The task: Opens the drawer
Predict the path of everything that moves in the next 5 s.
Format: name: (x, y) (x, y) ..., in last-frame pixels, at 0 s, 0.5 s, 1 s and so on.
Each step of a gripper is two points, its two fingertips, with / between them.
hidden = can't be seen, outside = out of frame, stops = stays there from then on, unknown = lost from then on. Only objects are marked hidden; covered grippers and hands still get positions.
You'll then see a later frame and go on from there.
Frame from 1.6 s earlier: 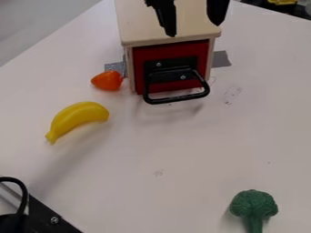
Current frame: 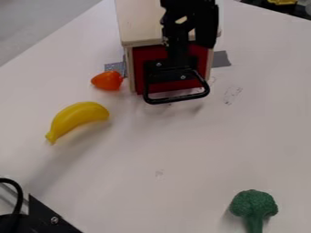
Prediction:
red drawer with black handle: (172, 69) (172, 69) (172, 69) (172, 69) (172, 68) (171, 71) (170, 76) (170, 79) (170, 82) (170, 85) (169, 88)
black robot gripper: (179, 63)/(207, 48) (164, 97)/(185, 83) (157, 116)/(179, 99) (147, 113)/(168, 96) (147, 112)/(161, 100) (147, 118)/(158, 109) (146, 127)/(157, 118) (145, 132)/(156, 123) (144, 137)/(154, 127) (142, 142)/(153, 132) (139, 148)/(151, 137)

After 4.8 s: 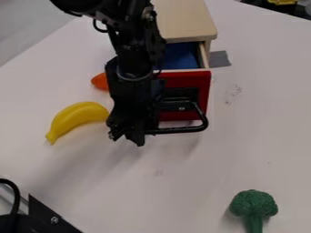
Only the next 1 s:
red drawer with black handle: (170, 87) (169, 90) (169, 94)
black robot gripper: (140, 145)/(152, 135) (138, 152)/(150, 141) (131, 154)/(150, 138)

